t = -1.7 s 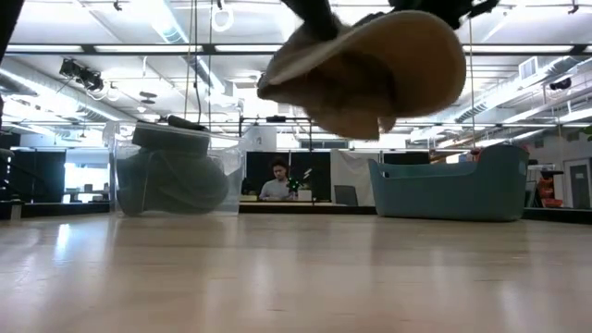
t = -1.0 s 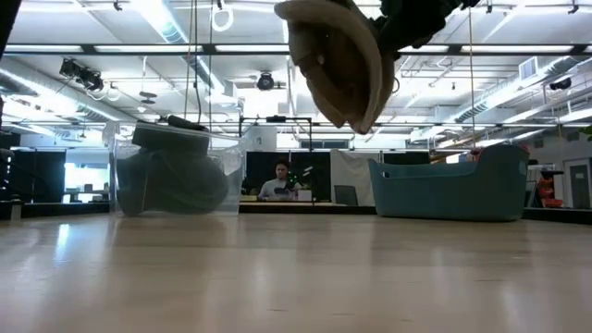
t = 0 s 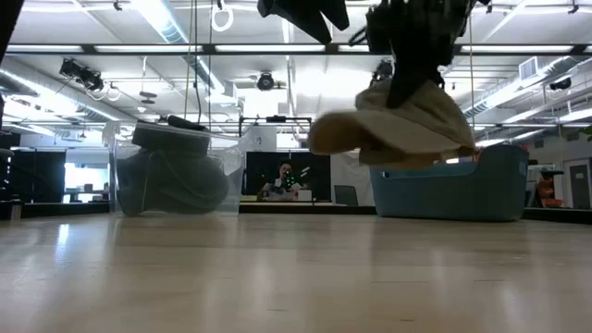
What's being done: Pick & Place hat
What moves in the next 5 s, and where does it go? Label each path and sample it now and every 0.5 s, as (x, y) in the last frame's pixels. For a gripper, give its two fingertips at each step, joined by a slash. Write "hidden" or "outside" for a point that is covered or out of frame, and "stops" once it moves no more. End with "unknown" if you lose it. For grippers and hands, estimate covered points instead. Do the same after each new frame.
tan baseball cap: (400, 126) (427, 127) (454, 142) (451, 153) stops
robot's left gripper: (328, 42)/(344, 28) (328, 39)/(345, 23) (329, 39)/(346, 24) (329, 39)/(346, 23) (329, 39)/(346, 24) (329, 39)/(346, 23) (328, 30)/(346, 10) outside outside outside outside
robot's right gripper: (389, 109)/(389, 110) (401, 99)/(402, 100) (436, 132)/(437, 132) (422, 152)/(427, 153) (416, 146)/(431, 148) (414, 82)/(424, 92) outside outside outside outside outside

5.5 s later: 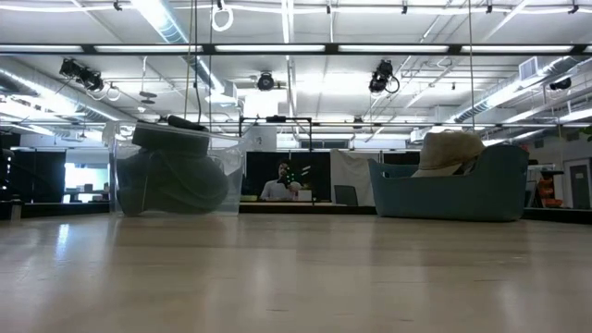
tan baseball cap: hidden hidden hidden hidden (433, 23) (417, 80) (432, 129) (446, 149) (451, 157) stops
robot's right gripper: outside outside outside outside (428, 8)/(428, 9) (430, 66)/(430, 66) (448, 132)/(448, 132) (461, 157)/(459, 155) (464, 122)/(459, 118) outside/(418, 1) outside

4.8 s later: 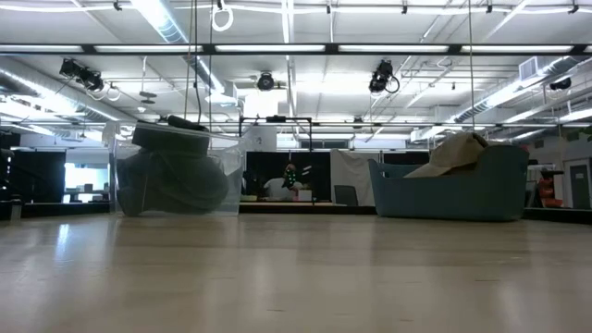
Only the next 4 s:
robot's left gripper: outside outside (202, 3)/outside (176, 42)/(176, 21) (168, 68)/(166, 48) (165, 89)/(162, 70) stops
robot's right gripper: outside outside outside outside (490, 1)/(483, 10) (491, 13)/(484, 22) (474, 29)/(468, 37) (466, 59)/(461, 66) (465, 78)/(460, 84)

